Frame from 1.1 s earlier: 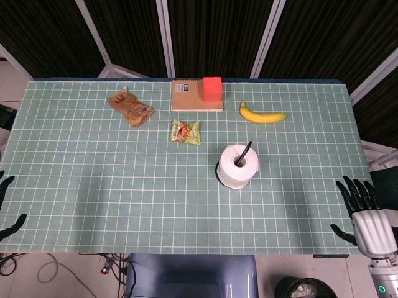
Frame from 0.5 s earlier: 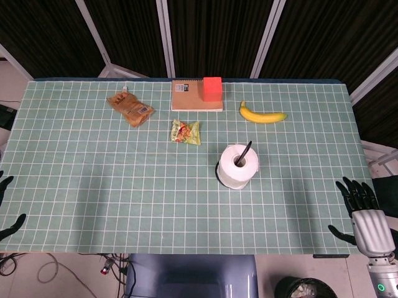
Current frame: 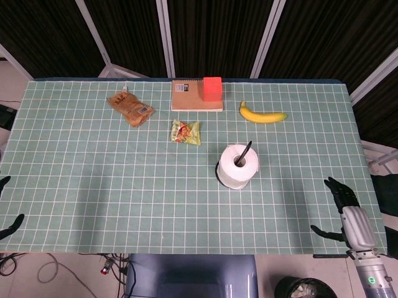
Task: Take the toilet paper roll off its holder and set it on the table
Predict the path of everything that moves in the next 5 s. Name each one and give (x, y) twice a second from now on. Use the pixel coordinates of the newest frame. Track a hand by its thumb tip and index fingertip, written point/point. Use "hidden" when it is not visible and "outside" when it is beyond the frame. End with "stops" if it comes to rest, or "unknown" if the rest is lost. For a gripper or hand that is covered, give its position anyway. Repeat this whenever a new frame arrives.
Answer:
white toilet paper roll: (238, 166) (238, 166) (237, 166) (236, 165) (234, 161) (234, 158) (241, 152) (266, 140) (316, 125) (331, 138) (284, 192)
black wire roll holder: (234, 167) (234, 167) (234, 167) (233, 166) (231, 163) (230, 160) (233, 159) (237, 157) (241, 152) stops
right robot hand: (311, 226)/(325, 181) (268, 202)/(284, 161) (241, 190)/(258, 156) (230, 185)/(249, 157) (227, 178)/(245, 153) (227, 173)/(246, 149) (234, 168)/(254, 143) (255, 159)/(282, 131) (300, 148)/(337, 121) (317, 160)/(353, 135) (277, 214)/(298, 177)

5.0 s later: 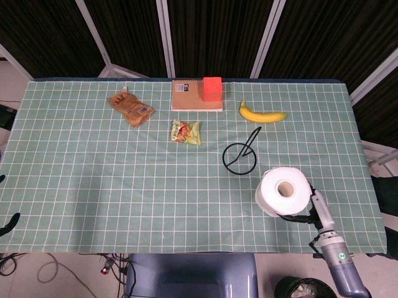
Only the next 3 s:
white toilet paper roll: (284, 192) (243, 200) (239, 196) (237, 198) (241, 199) stops
right robot hand: (277, 214)/(298, 177) (238, 219)/(255, 184) (234, 213)/(250, 180) (236, 217)/(247, 178) (266, 208)/(277, 161) (320, 225)/(328, 176) (336, 227)/(338, 185)

